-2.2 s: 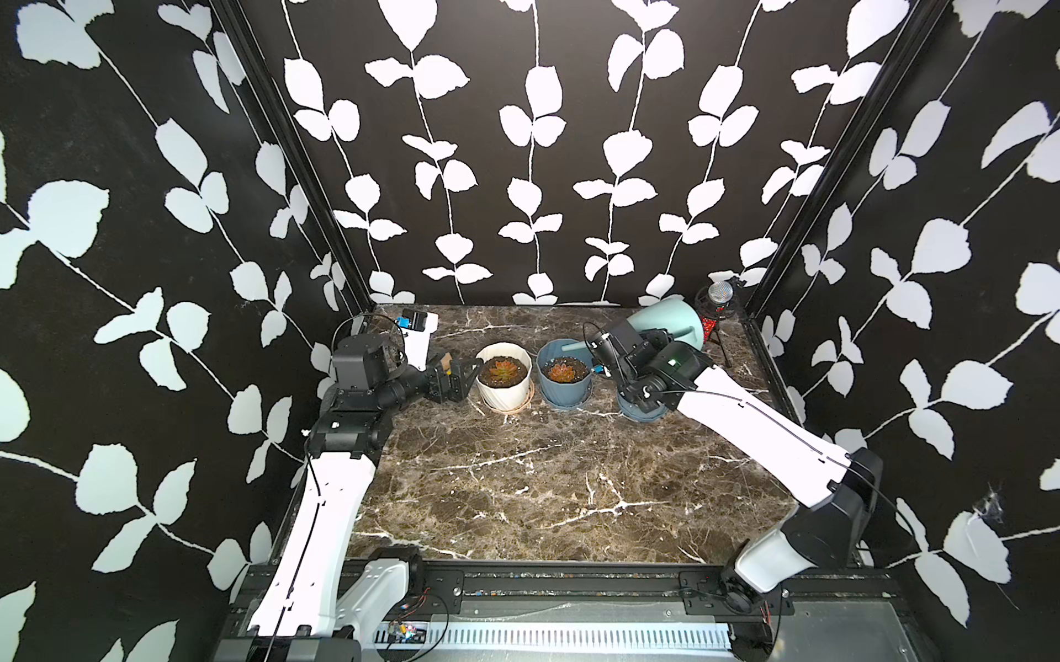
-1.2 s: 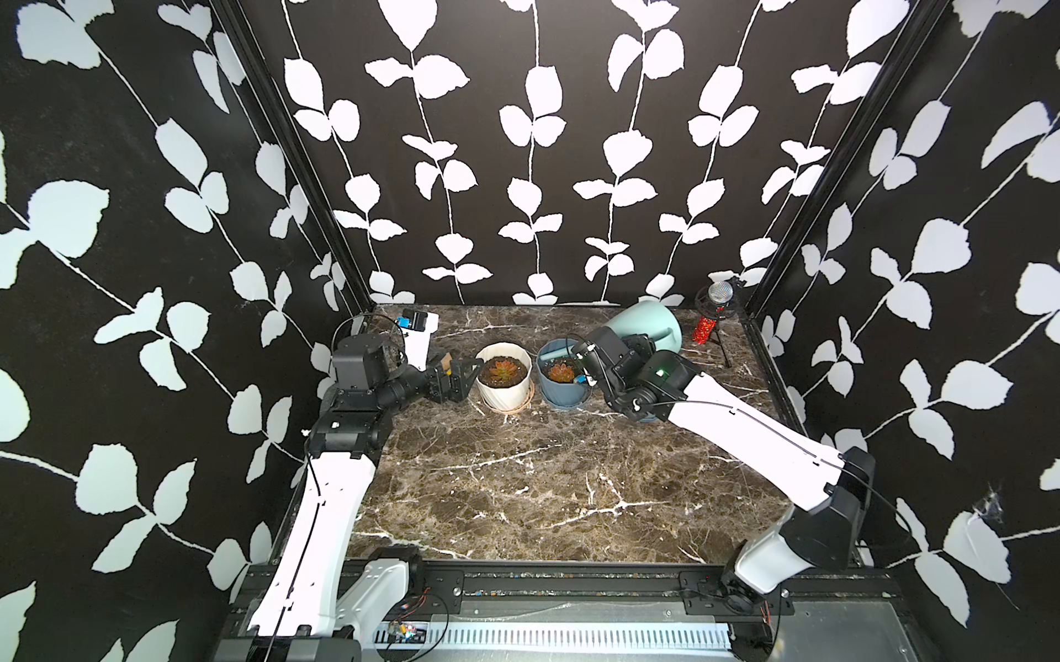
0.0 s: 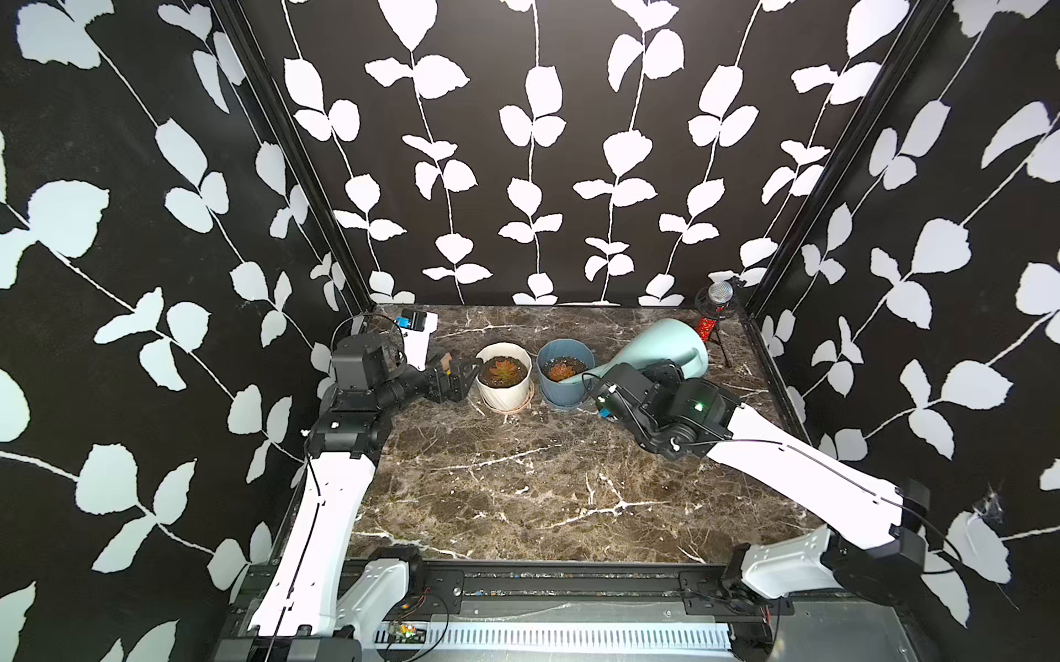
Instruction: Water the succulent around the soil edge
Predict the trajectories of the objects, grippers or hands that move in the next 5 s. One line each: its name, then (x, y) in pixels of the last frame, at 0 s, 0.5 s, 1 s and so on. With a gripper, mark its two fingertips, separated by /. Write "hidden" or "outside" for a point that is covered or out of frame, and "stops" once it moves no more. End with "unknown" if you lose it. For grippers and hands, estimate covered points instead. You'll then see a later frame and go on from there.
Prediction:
mint green watering can: (658, 354) (668, 351) (676, 347) (681, 340) (674, 328) (667, 316) (664, 321) (635, 386) (609, 424) (603, 443) (596, 446)
robot's left gripper: (445, 351)/(481, 362) (447, 351)/(482, 362) (447, 351)/(482, 362) (446, 351)/(481, 361) (446, 350)/(481, 361) (446, 350)/(481, 361) (440, 350)/(477, 359) (410, 347)/(455, 354) (405, 352)/(451, 356) (410, 360)/(454, 363) (415, 364)/(458, 365)
robot's right gripper: (670, 375)/(666, 363) (682, 377)/(678, 365) (692, 370)/(688, 358) (697, 360)/(694, 349) (697, 354)/(695, 342) (678, 339)/(676, 328) (704, 317)/(718, 308) (647, 428)/(661, 424) (609, 473)/(622, 472) (605, 476)/(617, 478) (594, 482)/(606, 484)

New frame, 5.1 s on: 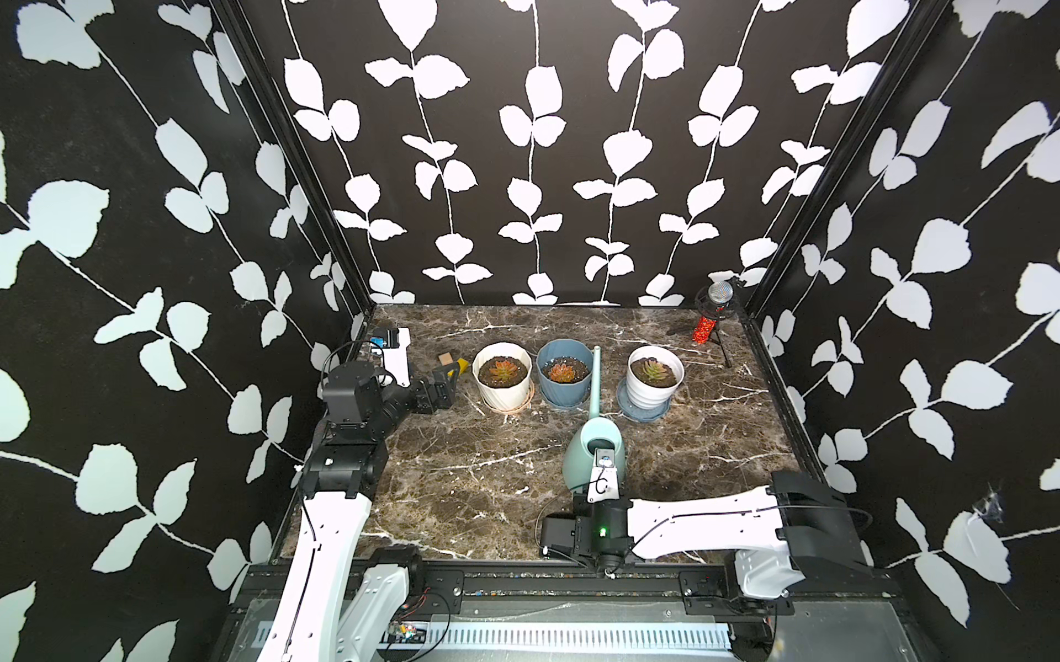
mint green watering can: (595, 447) (592, 443) (590, 442) (588, 443) (587, 447) (588, 447) (590, 444) (585, 445) (569, 432) (527, 382) (462, 370)
robot's left gripper: (416, 364)/(458, 365) (417, 363)/(459, 364) (418, 364)/(459, 365) (429, 368)/(470, 371) (523, 423)/(559, 441) (554, 452)/(593, 477) (568, 450)/(599, 470) (572, 459)/(586, 468) (547, 463)/(557, 470) (498, 384)/(509, 392) (424, 354)/(433, 364)
robot's right gripper: (593, 482)/(604, 483) (580, 479)/(600, 481) (558, 480)/(589, 480) (547, 483)/(581, 479) (625, 467)/(667, 469) (674, 445)/(714, 457) (686, 442)/(725, 456) (690, 442)/(729, 456) (690, 441)/(729, 456) (689, 437)/(728, 451) (692, 432)/(732, 445)

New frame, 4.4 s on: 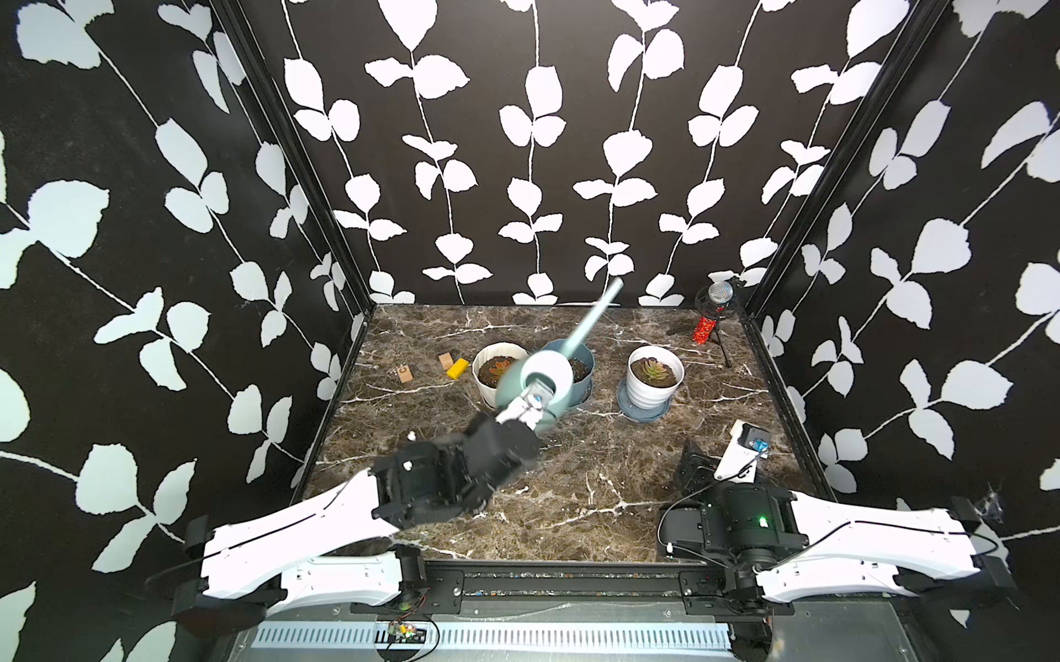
mint green watering can: (540, 384) (475, 372) (416, 365) (395, 376) (397, 379) (397, 379) (400, 379) (405, 376) (410, 373) (418, 371) (427, 372)
robot's left gripper: (515, 406)/(526, 415) (431, 350)/(441, 359) (400, 381)/(406, 392) (388, 392)/(392, 404) (395, 391)/(397, 402) (399, 386)/(400, 398) (403, 386)/(404, 398) (406, 383)/(408, 395) (411, 380)/(412, 391) (420, 378)/(422, 390) (427, 380)/(428, 391)
robot's right gripper: (690, 439)/(729, 453) (691, 433)/(731, 446) (697, 428)/(738, 441) (695, 426)/(737, 437) (691, 425)/(735, 432) (692, 425)/(736, 431) (697, 427)/(742, 433) stops

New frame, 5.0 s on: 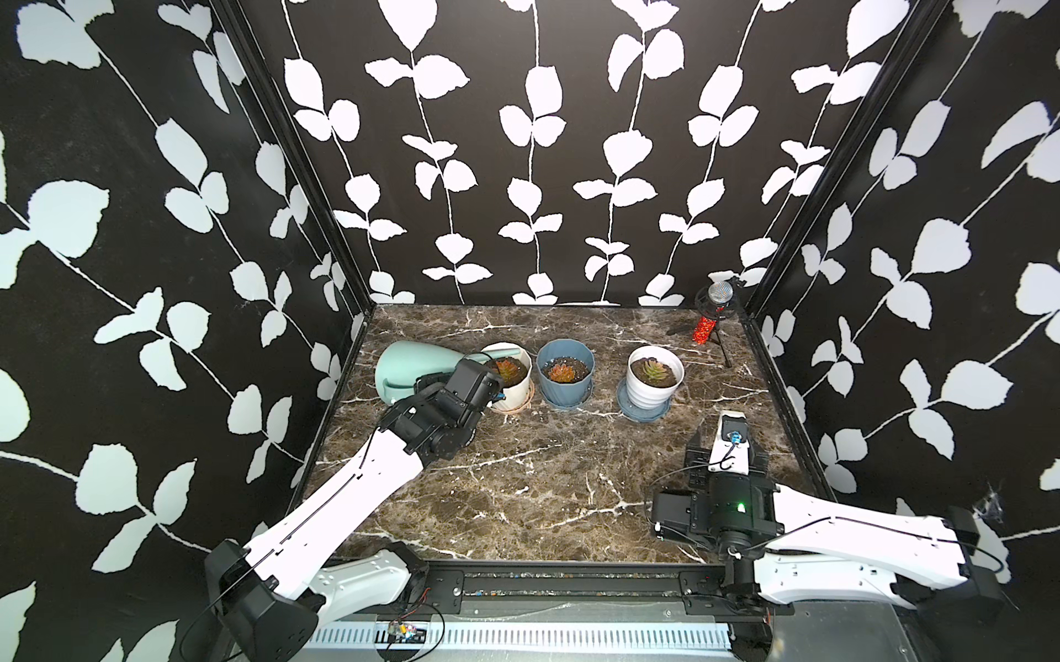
mint green watering can: (427, 372) (433, 377) (433, 381) (426, 386) (416, 388) (406, 388) (392, 390) (381, 388) (381, 384) stops
robot's left gripper: (427, 380)/(428, 391) (435, 385)/(436, 396) (433, 390)/(434, 402) (425, 396)/(426, 408) (417, 400)/(417, 412) (408, 401)/(408, 413) (396, 404)/(395, 417) (387, 403)/(385, 416) (385, 400)/(383, 412) (382, 396)/(381, 408) (389, 387)/(388, 399)

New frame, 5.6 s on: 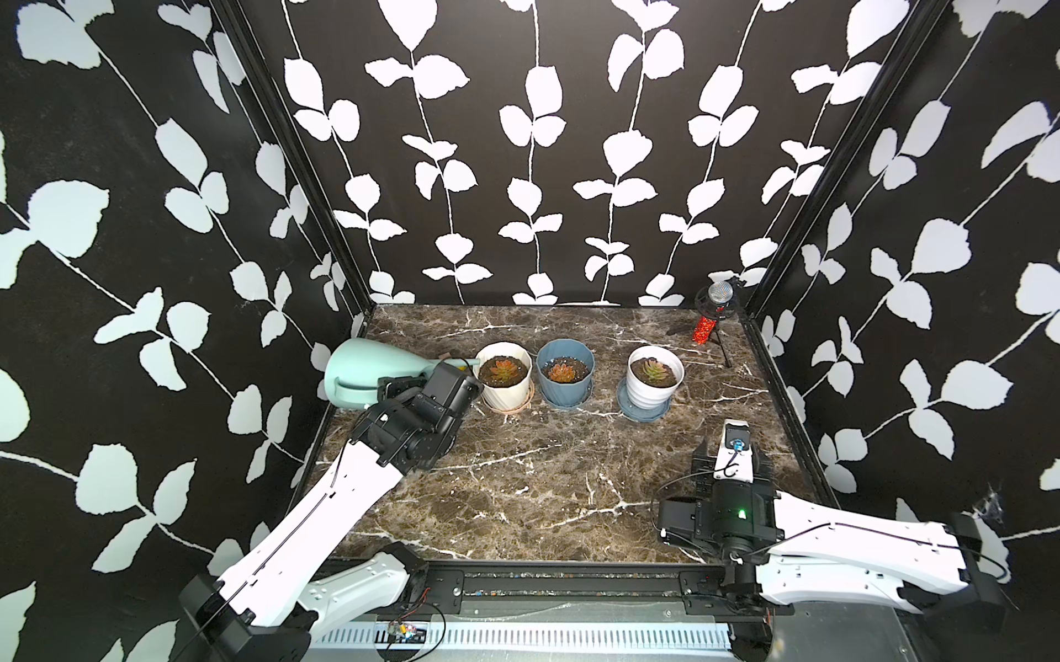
mint green watering can: (378, 374) (388, 369) (399, 366) (422, 362) (447, 356) (520, 380) (557, 407) (560, 428) (583, 441) (597, 441) (598, 440)
robot's left gripper: (383, 383)/(382, 395) (392, 377)/(392, 389) (397, 373)/(398, 385) (405, 373)/(406, 384) (419, 380)/(427, 391) (520, 415)/(530, 424) (537, 433)/(549, 437) (546, 454)/(557, 457) (571, 464)/(583, 467) (568, 458)/(604, 472) (494, 380)/(542, 391)
robot's right gripper: (708, 438)/(752, 444) (713, 438)/(757, 445) (714, 438)/(758, 445) (714, 437)/(758, 446) (712, 436)/(756, 444) (707, 425)/(752, 432) (708, 422)/(752, 432) (708, 422)/(751, 432) (708, 422)/(752, 432) (710, 421)/(754, 432) (712, 395)/(758, 406)

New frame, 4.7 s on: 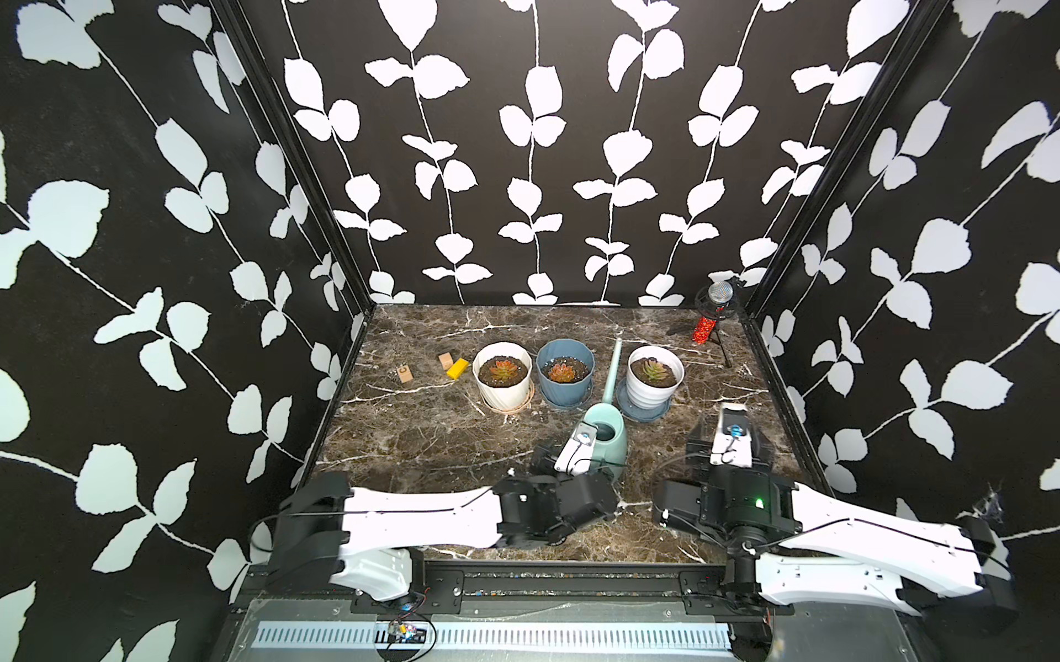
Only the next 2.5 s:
robot's left gripper: (556, 441)/(601, 461) (435, 366)/(483, 368) (385, 386)/(428, 385) (389, 401)/(430, 401) (408, 389)/(445, 392) (404, 394)/(445, 394)
robot's right gripper: (703, 419)/(751, 425) (720, 377)/(767, 387) (723, 403)/(768, 415) (697, 393)/(740, 399) (689, 391)/(730, 396) (688, 391)/(730, 395)

